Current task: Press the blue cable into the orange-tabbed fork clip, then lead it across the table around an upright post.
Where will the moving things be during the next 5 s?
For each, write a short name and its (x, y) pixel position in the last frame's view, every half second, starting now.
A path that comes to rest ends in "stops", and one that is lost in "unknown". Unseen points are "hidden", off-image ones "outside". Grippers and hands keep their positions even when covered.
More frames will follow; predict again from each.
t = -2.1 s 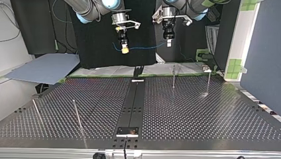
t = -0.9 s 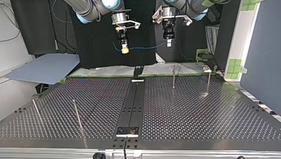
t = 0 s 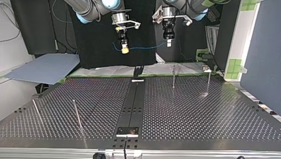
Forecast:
robot's left gripper: (169, 46) (169, 46) (169, 46) (169, 46) (169, 46) (169, 46) (169, 46) (169, 46) (166, 41) (165, 43) (166, 47)
robot's right gripper: (126, 51) (126, 51) (126, 51) (126, 51) (126, 51) (126, 51) (126, 51) (126, 51) (126, 50) (125, 50) (132, 57)

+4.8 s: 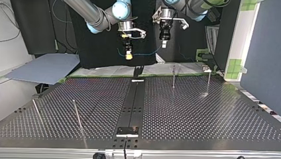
blue cable: (160, 48) (163, 51) (164, 52) (166, 58) (167, 63) (166, 66) (165, 67) (164, 67) (164, 67) (164, 70) (164, 72)
robot's left gripper: (164, 47) (169, 48) (172, 52) (176, 55) (184, 66) (188, 68) (186, 68) (186, 71) (185, 71) (184, 76) (185, 77)
robot's right gripper: (129, 56) (137, 58) (138, 59) (140, 62) (141, 66) (139, 68) (137, 68) (136, 69) (136, 69) (136, 70) (131, 74)

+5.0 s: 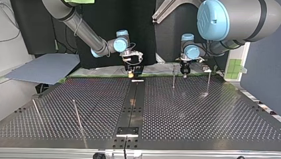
robot's left gripper: (185, 77) (186, 76) (184, 71) (183, 67) (182, 66) (179, 63) (176, 63) (174, 62) (176, 63) stops

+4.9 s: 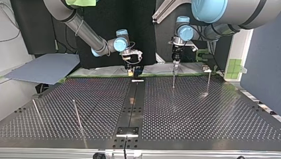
blue cable: (164, 72) (164, 72) (164, 72) (164, 72) (164, 72) (163, 73) (163, 74) (162, 74) (162, 74) (160, 73) (158, 76)
robot's left gripper: (176, 65) (177, 64) (176, 65) (171, 68) (168, 71) (164, 73) (164, 78) (165, 77) (164, 77) (164, 76) (160, 78)
robot's right gripper: (131, 73) (130, 73) (130, 73) (130, 73) (130, 73) (130, 73) (130, 73) (130, 73) (130, 73) (127, 76) (125, 81)

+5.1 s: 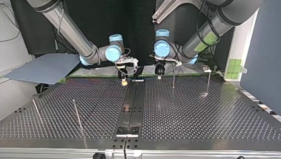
blue cable: (158, 77) (155, 81) (155, 93) (153, 104) (150, 111) (146, 117) (138, 122) (130, 125) (122, 123) (113, 122) (108, 115)
robot's left gripper: (160, 79) (158, 84) (160, 96) (160, 106) (159, 115) (154, 125) (145, 132) (132, 131) (117, 129) (113, 127) (104, 121)
robot's right gripper: (125, 82) (121, 88) (115, 96) (108, 106) (101, 112) (87, 117) (71, 120) (59, 121) (49, 121) (40, 120) (32, 118)

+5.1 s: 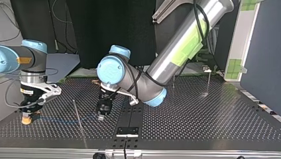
blue cable: (107, 113) (106, 110) (113, 103) (118, 100) (119, 100) (119, 101) (119, 102) (119, 102) (119, 103) stops
robot's left gripper: (101, 119) (94, 119) (98, 113) (103, 108) (105, 108) (105, 108) (106, 109) stops
robot's right gripper: (31, 118) (31, 114) (43, 109) (57, 101) (63, 96) (67, 90) (69, 88) (73, 85) (76, 83) (80, 78) (81, 73)

